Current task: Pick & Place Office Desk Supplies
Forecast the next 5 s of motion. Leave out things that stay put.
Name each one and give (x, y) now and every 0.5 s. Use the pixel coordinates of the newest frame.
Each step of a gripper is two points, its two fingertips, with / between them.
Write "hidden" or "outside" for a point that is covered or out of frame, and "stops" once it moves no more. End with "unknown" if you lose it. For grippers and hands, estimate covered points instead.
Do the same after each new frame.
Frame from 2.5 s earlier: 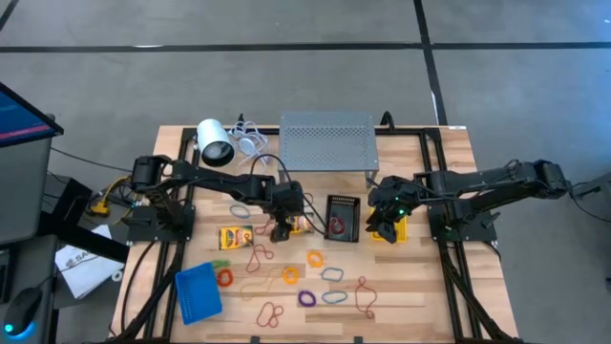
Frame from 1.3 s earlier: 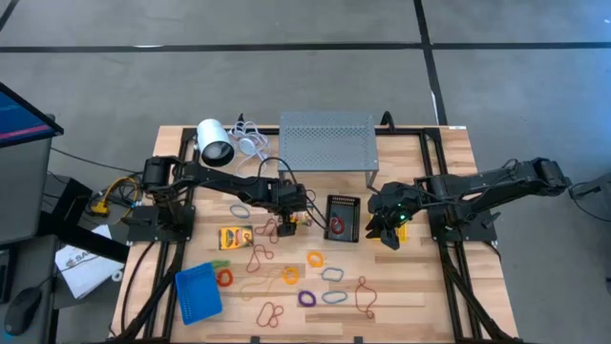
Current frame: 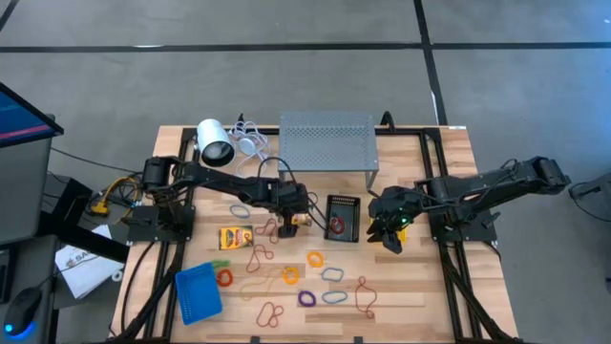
yellow crayon box: (295, 220) (295, 220) (296, 222) (296, 225) (294, 226) (285, 223) (259, 242) (223, 274) (199, 292) (190, 290) (196, 291)
robot's left gripper: (298, 204)/(298, 227) (297, 204)/(297, 227) (297, 208)/(298, 231) (300, 213)/(299, 234) (299, 215)/(298, 230) (294, 208)/(295, 224) (257, 239)/(258, 252) (224, 273)/(225, 287) (197, 289)/(201, 303) (188, 285)/(193, 299) (194, 287)/(200, 302)
robot's right gripper: (368, 241)/(367, 234) (366, 241)/(366, 234) (366, 241)/(365, 234) (366, 241)/(365, 234) (365, 241)/(365, 234) (365, 241)/(365, 234) (359, 234)/(359, 227) (351, 230)/(352, 224) (351, 237)/(351, 231) stops

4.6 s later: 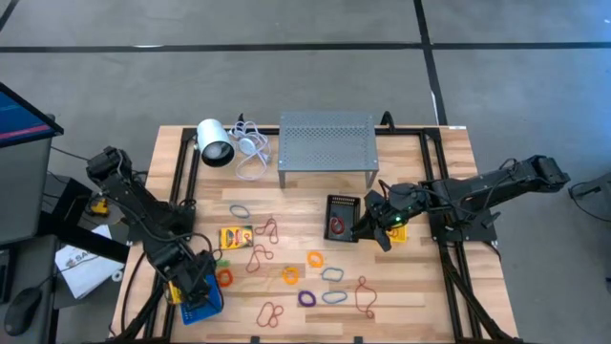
yellow crayon box: (189, 290) (197, 291) (198, 292) (199, 293) (200, 295) (200, 302) stops
robot's left gripper: (185, 285)/(191, 298) (194, 287)/(201, 302) (193, 288)/(200, 302) (196, 289)/(203, 304) (196, 288)/(203, 304) (194, 287)/(201, 309) (205, 280)/(212, 299) (243, 242)/(247, 265) (255, 224)/(260, 243) (261, 214)/(266, 229) (261, 213)/(265, 228)

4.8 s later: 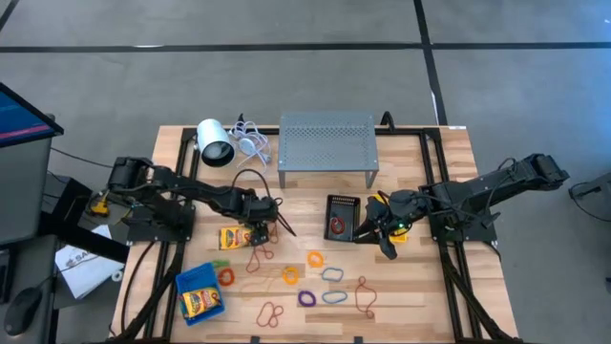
red rubber band: (268, 229) (268, 229) (268, 229) (280, 222) (292, 215) (304, 207) (307, 210) (311, 212) (327, 208) (353, 200) (386, 212)
robot's left gripper: (260, 213)/(264, 229) (263, 215)/(266, 228) (266, 222)/(266, 222) (283, 212)/(283, 212) (298, 205)/(298, 205) (300, 204)/(300, 204) (300, 205)/(300, 205) (300, 205)/(300, 205) (300, 204)/(300, 205) (298, 203)/(299, 208) (281, 209)/(284, 221)
robot's right gripper: (355, 242)/(353, 236) (355, 242)/(353, 236) (353, 238)/(352, 231) (344, 227)/(343, 220) (330, 217)/(330, 202) (311, 216)/(311, 203) (303, 212)/(303, 205) (304, 211)/(304, 211) (320, 200)/(320, 200) (346, 191)/(346, 191) (381, 207)/(381, 207)

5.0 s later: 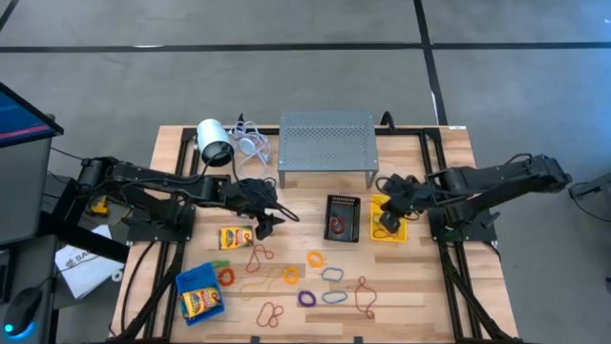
red rubber band: (386, 212) (389, 218) (386, 222) stops
robot's right gripper: (381, 207)/(381, 207) (389, 209)/(389, 209) (392, 214)/(392, 214) (385, 222)/(387, 220) (380, 226)/(389, 217) (378, 261)/(379, 253) (372, 284)/(374, 276) (363, 291)/(366, 282) (361, 294)/(363, 288) (363, 293)/(366, 287) (365, 286)/(368, 281)

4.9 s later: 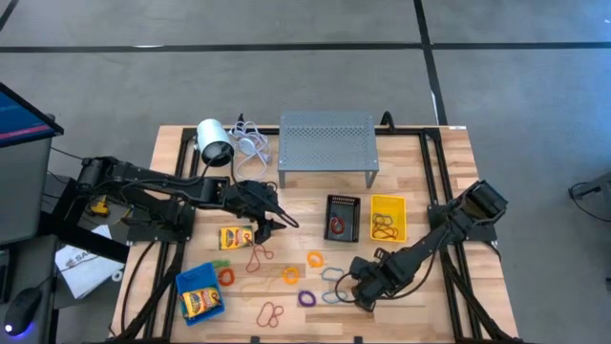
robot's left gripper: (284, 214)/(286, 227) (284, 214)/(286, 227) (284, 218)/(285, 231) (284, 222)/(284, 235) stops
robot's right gripper: (364, 286)/(367, 280) (363, 290)/(366, 284) (358, 293)/(363, 282) (361, 283)/(361, 282) (365, 274)/(365, 274) (362, 274)/(362, 274) (355, 290)/(362, 278) (355, 286)/(361, 276) (358, 281)/(358, 280) (361, 275)/(361, 275) (364, 260)/(364, 260)

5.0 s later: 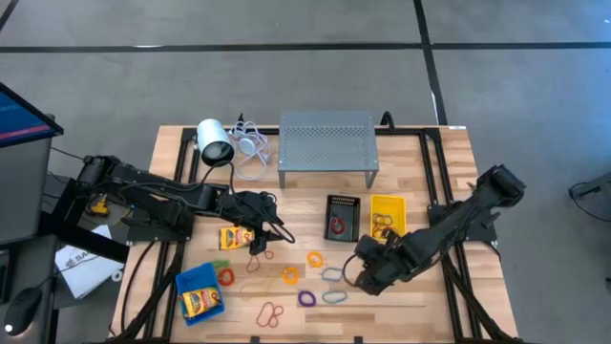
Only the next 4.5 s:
robot's left gripper: (283, 226)/(283, 239) (283, 226)/(283, 239) (283, 225)/(283, 239) (282, 216)/(281, 230) (282, 205)/(283, 219) stops
robot's right gripper: (364, 260)/(364, 260) (384, 227)/(384, 227) (392, 203)/(392, 203) (394, 203)/(394, 203) (390, 215)/(390, 215) (384, 222)/(390, 214) (383, 218)/(390, 210) (383, 217)/(391, 208) (387, 230)/(395, 222) (380, 231)/(387, 224)

